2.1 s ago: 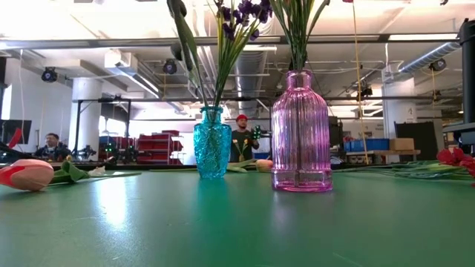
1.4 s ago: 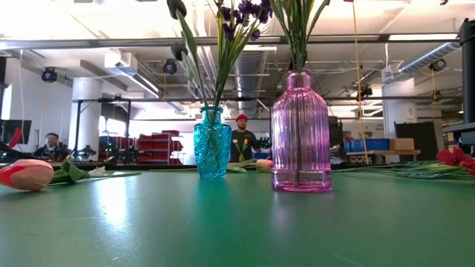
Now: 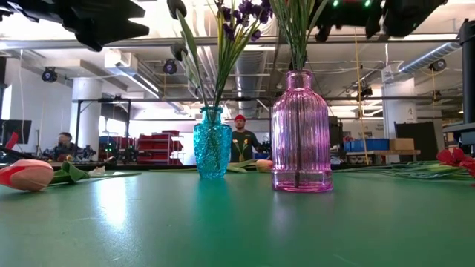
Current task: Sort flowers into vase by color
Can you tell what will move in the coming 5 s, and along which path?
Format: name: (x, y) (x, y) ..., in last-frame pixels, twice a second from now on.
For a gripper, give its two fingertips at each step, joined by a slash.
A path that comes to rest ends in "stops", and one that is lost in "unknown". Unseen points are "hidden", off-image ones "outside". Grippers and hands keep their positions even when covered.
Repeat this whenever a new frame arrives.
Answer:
purple flower bunch with green stems: (234, 48) (233, 48) (230, 47) (227, 46) (226, 46) (226, 46) (225, 46) (223, 49) stops
robot's left gripper: (148, 29)/(144, 13) (148, 34)/(144, 21) (150, 40)/(147, 28) (152, 44)/(149, 33) (152, 44)/(150, 33) (152, 44)/(151, 35) (152, 45)/(150, 36) (152, 47)/(151, 38) (152, 47)/(152, 39) (150, 59)/(154, 54) (155, 69)/(156, 62)
robot's right gripper: (279, 11)/(279, 11) (261, 28)/(261, 28) (233, 22)/(233, 22) (226, 25)/(226, 26) (223, 26)/(223, 26) (222, 26)/(222, 27) (219, 34)/(222, 42) (229, 32)/(233, 46) (249, 32)/(255, 48) (279, 44)/(288, 59) (298, 77)/(309, 88)

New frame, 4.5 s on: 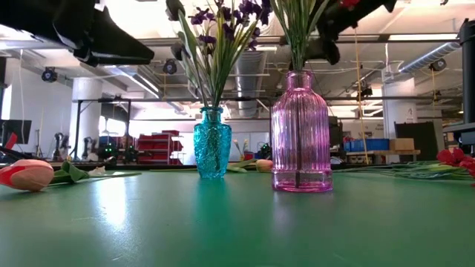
red flower bunch with green stems: (430, 167) (430, 167) (430, 167) (431, 167) (432, 166) (434, 165) (430, 158) (400, 124) (351, 69) (343, 31) (359, 13)
robot's left gripper: (150, 60)/(153, 55) (155, 70)/(157, 62) (157, 73)/(159, 66) (159, 86)/(160, 80) (140, 103)/(140, 104) (139, 104)/(139, 106) (139, 105)/(139, 106) (148, 58)/(145, 57) outside outside outside
robot's right gripper: (281, 46)/(290, 61) (299, 78)/(310, 89) (302, 85)/(313, 95) (323, 102)/(338, 110) (358, 147)/(377, 152) (376, 177)/(388, 176) (375, 165)/(376, 165) (339, 95)/(339, 95) (309, 27)/(310, 28) (289, 2)/(289, 2) (303, 2)/(303, 2)

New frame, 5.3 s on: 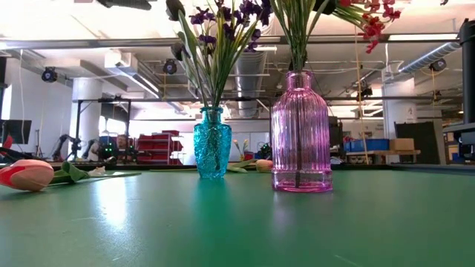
red flower bunch with green stems: (358, 14) (356, 17) (338, 20) (316, 7) hidden hidden hidden hidden hidden hidden hidden
robot's left gripper: (150, 8)/outside (150, 15)/(146, 6) (159, 6)/outside outside outside outside outside outside outside outside outside
robot's right gripper: (303, 3)/(303, 3) (302, 3)/(302, 3) outside outside outside outside outside outside outside outside outside

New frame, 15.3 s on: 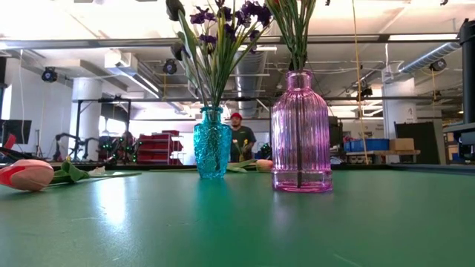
red flower bunch with green stems: hidden (334, 28) (317, 39) (311, 40) (305, 43) (304, 53) (302, 63) (299, 61) (297, 59) stops
robot's left gripper: outside outside outside outside outside (164, 2)/outside (162, 7)/outside (162, 9)/outside (159, 18)/outside (128, 60)/(127, 42) (70, 120)/(83, 109)

